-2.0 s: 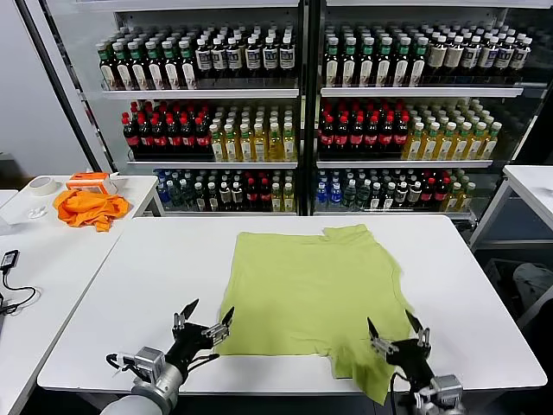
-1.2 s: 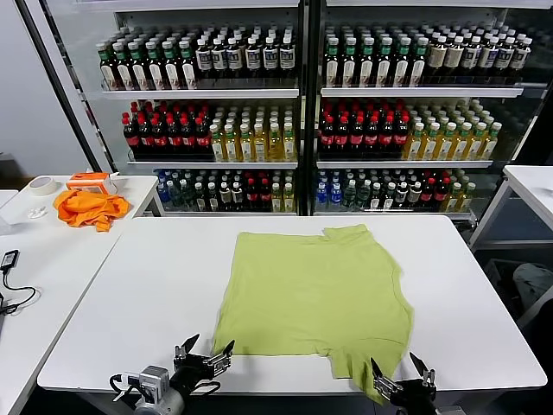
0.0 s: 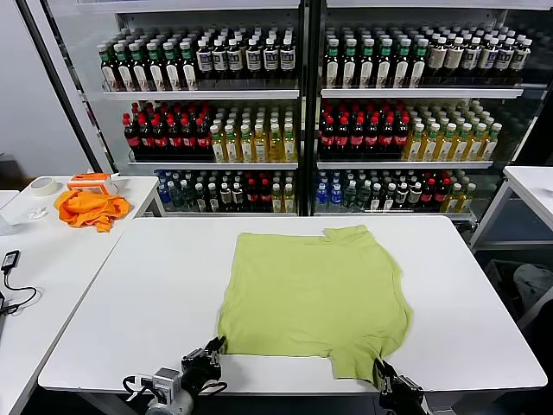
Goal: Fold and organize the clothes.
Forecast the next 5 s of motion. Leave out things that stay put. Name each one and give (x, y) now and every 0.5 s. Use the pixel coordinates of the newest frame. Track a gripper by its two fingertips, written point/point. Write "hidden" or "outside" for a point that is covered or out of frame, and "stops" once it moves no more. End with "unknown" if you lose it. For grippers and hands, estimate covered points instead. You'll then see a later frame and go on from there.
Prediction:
light green T-shirt: (316, 299) (313, 302) (311, 303) (310, 303) (309, 292) (308, 289) (308, 289) (308, 289) (309, 289) (310, 290) (301, 307)
robot's left gripper: (226, 342)/(228, 342) (217, 336)/(219, 336) (207, 342)/(209, 343) (213, 321)/(215, 322) (217, 298)/(218, 299) (223, 290)/(225, 290) (205, 280)/(221, 283) (202, 290)/(231, 294) (210, 307)/(231, 311) (220, 314)/(223, 315) (205, 331)/(207, 332)
robot's right gripper: (379, 364)/(376, 364) (380, 364)/(377, 364) (376, 367)/(373, 367) (374, 333)/(372, 333) (379, 315)/(377, 315) (380, 315)/(376, 315) (395, 312)/(372, 313) (407, 327)/(373, 329) (396, 330)/(379, 331) (388, 333)/(386, 333) (383, 355)/(380, 355)

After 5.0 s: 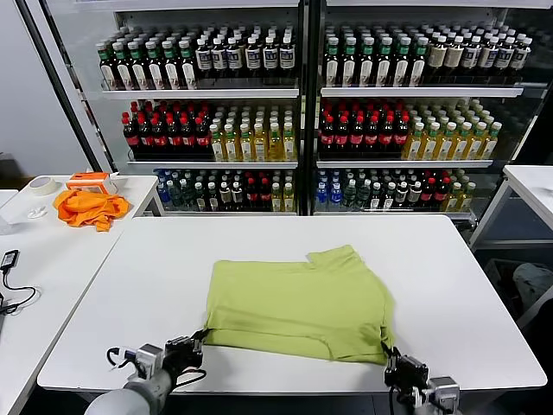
light green T-shirt: (301, 307) (297, 319) (297, 320) (297, 321) (297, 321) (297, 321) (296, 320) (292, 318) (291, 319) (289, 325) (287, 331)
robot's left gripper: (205, 331)/(207, 332) (191, 329)/(202, 334) (185, 299)/(214, 312) (189, 270)/(218, 280) (198, 265)/(225, 273) (201, 264)/(226, 271) (208, 266)/(224, 270) (220, 269)/(221, 269) (216, 269)/(217, 269) (214, 283)/(216, 283) (214, 290)/(216, 291)
robot's right gripper: (383, 355)/(380, 355) (396, 350)/(380, 353) (403, 301)/(366, 305) (379, 263)/(347, 264) (368, 258)/(339, 258) (364, 259)/(336, 258) (351, 259)/(335, 259) (347, 257)/(345, 257) (351, 258)/(349, 259) (351, 285)/(348, 285) (355, 299)/(353, 299)

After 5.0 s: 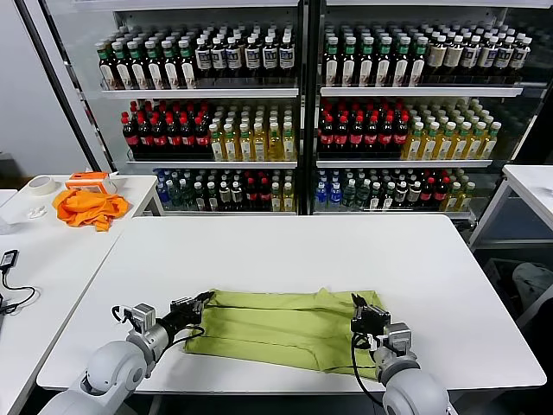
light green T-shirt: (287, 331) (287, 332) (287, 332) (287, 333) (287, 333) (287, 333) (274, 329) (258, 325) (213, 317) (210, 315) (224, 315)
robot's left gripper: (214, 290)/(216, 291) (212, 293)/(214, 293) (212, 297)/(213, 298) (204, 294)/(214, 298) (187, 300)/(216, 303) (190, 311)/(217, 311) (207, 315)/(215, 315) (197, 303)/(199, 303) (119, 277)/(122, 277) (160, 272)/(162, 272) (215, 285)/(217, 285)
robot's right gripper: (355, 299)/(353, 299) (358, 304)/(356, 304) (359, 316)/(356, 317) (369, 312)/(350, 315) (380, 306)/(344, 313) (381, 305)/(345, 312) (382, 306)/(347, 313) (385, 297)/(350, 305) (386, 291)/(350, 299) stops

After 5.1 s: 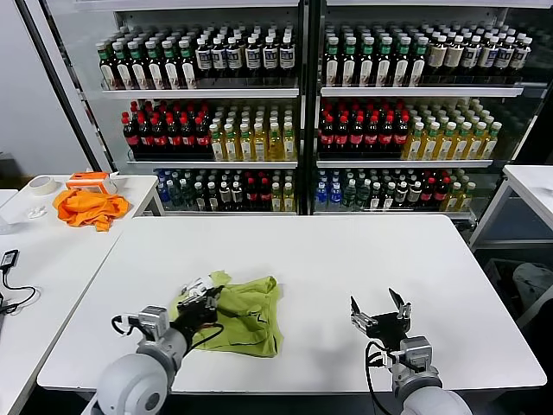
light green T-shirt: (226, 316) (229, 316) (229, 316) (229, 316) (229, 316) (229, 316) (222, 316) (168, 312) (127, 307) (177, 313) (227, 319)
robot's left gripper: (222, 286)/(224, 286) (243, 290)/(245, 290) (246, 276)/(263, 276) (180, 291)/(212, 292) (169, 302)/(201, 304) (183, 309)/(200, 310) (192, 309)/(194, 309) (133, 284)/(136, 284) (111, 262)/(113, 262) (235, 286)/(237, 286) (268, 277)/(279, 280)

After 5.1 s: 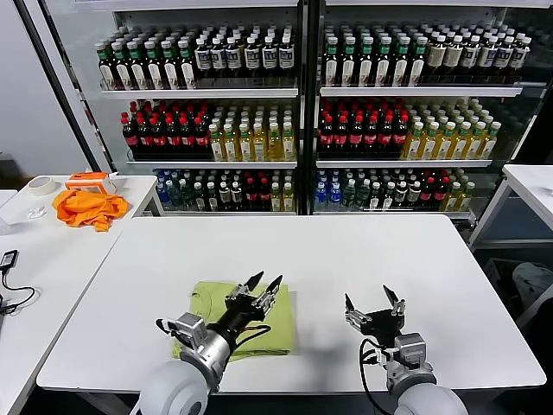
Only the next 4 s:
light green T-shirt: (237, 320) (237, 320) (237, 320) (234, 320) (263, 312) (295, 309) (308, 309) stops
robot's left gripper: (264, 272)/(280, 276) (200, 262)/(235, 269) (183, 267)/(219, 273) (176, 269)/(213, 276) (172, 271)/(209, 278) (176, 272)/(213, 280) (184, 264)/(219, 274) (187, 255)/(222, 265) (184, 244)/(220, 254)
robot's right gripper: (382, 290)/(345, 297) (329, 305)/(296, 312) (295, 329)/(265, 336) (279, 332)/(268, 334) (304, 298)/(302, 298) (345, 302)/(343, 303) (375, 305)/(360, 307) (415, 266)/(379, 269) (414, 254)/(378, 258)

